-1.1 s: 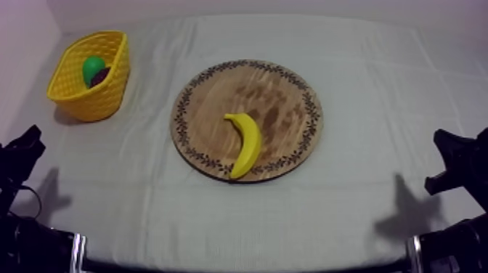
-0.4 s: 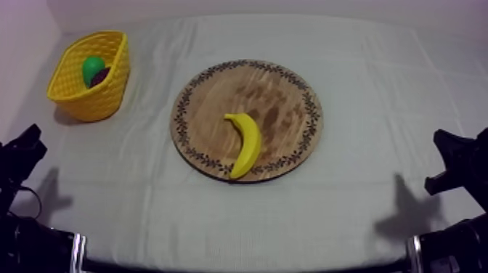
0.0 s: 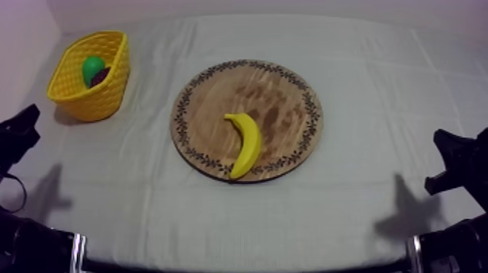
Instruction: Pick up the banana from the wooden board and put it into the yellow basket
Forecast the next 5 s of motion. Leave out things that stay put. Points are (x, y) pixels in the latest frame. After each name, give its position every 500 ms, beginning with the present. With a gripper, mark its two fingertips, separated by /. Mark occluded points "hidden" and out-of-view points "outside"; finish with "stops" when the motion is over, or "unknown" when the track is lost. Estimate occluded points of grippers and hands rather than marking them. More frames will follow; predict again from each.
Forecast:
yellow banana: (249, 145) (249, 145) (249, 145) (249, 145) (249, 145) (249, 145) (249, 145) (249, 145) (240, 139) (205, 99) (140, 45)
robot's left gripper: (36, 111)/(36, 111) (38, 56)/(38, 56) (85, 17)/(85, 17) (171, 51)/(172, 51) (192, 71)/(238, 77) (199, 93)/(255, 99) (214, 117)/(265, 128) (221, 129)/(260, 140) (230, 138)/(249, 144) (199, 94)/(217, 96) (121, 35)/(139, 33)

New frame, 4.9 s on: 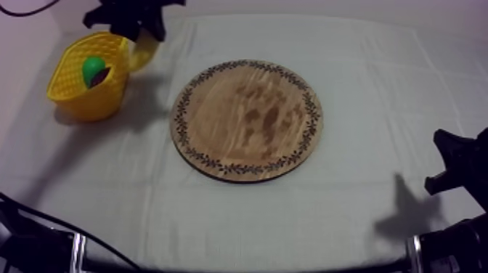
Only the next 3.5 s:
yellow banana: (145, 42) (118, 57) (97, 69) hidden hidden hidden hidden hidden
robot's left gripper: (138, 39)/(156, 38) (81, 39)/(97, 37) (52, 43)/(92, 37) (40, 31)/(77, 23) (30, 38)/(37, 36) (25, 83)/(26, 83) (40, 131)/(40, 131) (42, 134)/(42, 134)

